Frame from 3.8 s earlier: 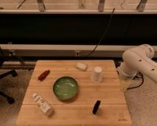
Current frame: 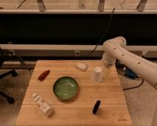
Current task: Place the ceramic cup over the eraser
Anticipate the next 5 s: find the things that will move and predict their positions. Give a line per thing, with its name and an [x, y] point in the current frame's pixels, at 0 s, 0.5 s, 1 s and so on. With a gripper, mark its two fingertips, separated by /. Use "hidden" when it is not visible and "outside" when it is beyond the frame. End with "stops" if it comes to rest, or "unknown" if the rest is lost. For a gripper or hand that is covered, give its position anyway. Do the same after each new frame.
robot's right gripper: [105, 78]/[101, 64] [104, 78]/[100, 64] [104, 78]/[99, 65] [103, 79]/[98, 66] [103, 79]/[98, 66] [102, 79]/[97, 67] [100, 78]/[94, 66] [99, 79]/[92, 67] [99, 79]/[93, 67] [100, 79]/[94, 66] [99, 79]/[93, 68]

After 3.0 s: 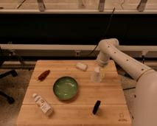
white cup: [97, 75] [97, 75] [97, 75] [97, 75] [97, 75] [97, 76] [98, 76] [98, 77] [98, 79] [99, 81] [99, 83]
robot's right gripper: [100, 78]/[94, 66] [99, 79]/[92, 67] [99, 79]/[93, 67] [100, 79]/[94, 66] [99, 79]/[93, 68] [97, 76]/[95, 71] [96, 73]/[95, 72] [98, 78]/[96, 73] [99, 78]/[97, 75] [100, 81]/[99, 78] [102, 83]/[100, 80]

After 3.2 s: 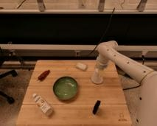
white cup: [98, 76] [98, 78] [99, 80] [99, 82] [99, 84] [100, 86] [100, 88] [101, 90] [101, 92] [101, 95] [99, 99]
robot's right gripper: [97, 76]/[95, 72] [99, 77]/[97, 75] [100, 80]/[98, 77] [101, 82]/[99, 80] [101, 82]/[99, 80] [100, 80]/[98, 78] [100, 82]/[98, 79] [102, 87]/[100, 84] [103, 91]/[100, 88] [103, 91]/[100, 89] [101, 97]/[98, 93]

